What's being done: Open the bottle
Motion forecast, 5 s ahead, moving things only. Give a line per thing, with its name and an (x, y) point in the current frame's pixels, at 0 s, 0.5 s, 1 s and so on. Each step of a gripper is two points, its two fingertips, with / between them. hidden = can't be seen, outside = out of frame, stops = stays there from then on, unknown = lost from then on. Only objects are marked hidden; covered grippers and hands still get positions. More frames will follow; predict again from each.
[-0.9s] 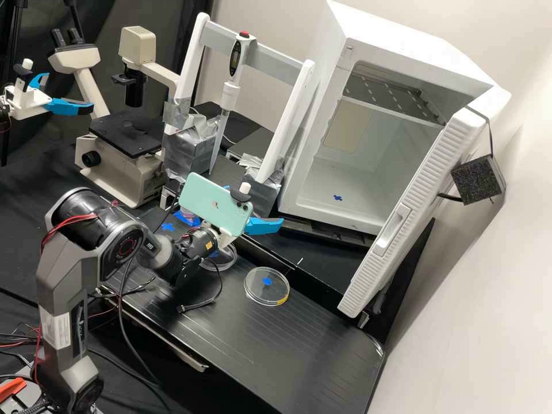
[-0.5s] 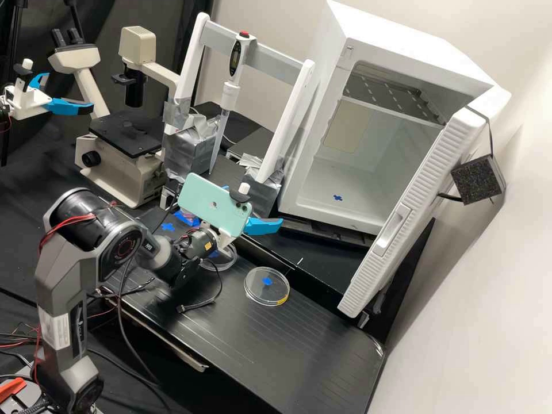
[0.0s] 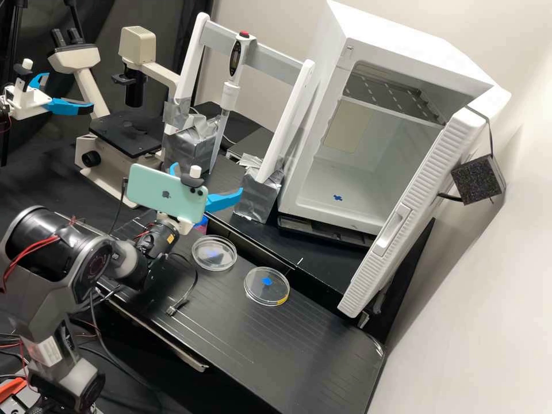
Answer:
robot's right gripper: (243, 191)/(176, 164) (236, 205)/(172, 180) (235, 208)/(180, 185) (211, 197)/(202, 194) (206, 195)/(197, 192) (205, 194)/(196, 190) (202, 192)/(193, 189) (202, 192)/(193, 189) (202, 192)/(193, 189) (202, 189)/(193, 186) (207, 177)/(198, 174)

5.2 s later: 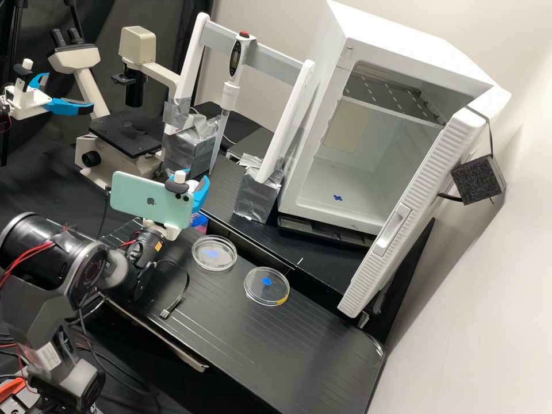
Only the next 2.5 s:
bottle cap: hidden (186, 199) (181, 206) (173, 210) hidden hidden
robot's right gripper: (203, 179)/(193, 175) (194, 197)/(184, 194) (190, 207)/(180, 204) (211, 223)/(139, 201) (212, 221)/(139, 200) (230, 216)/(157, 187)

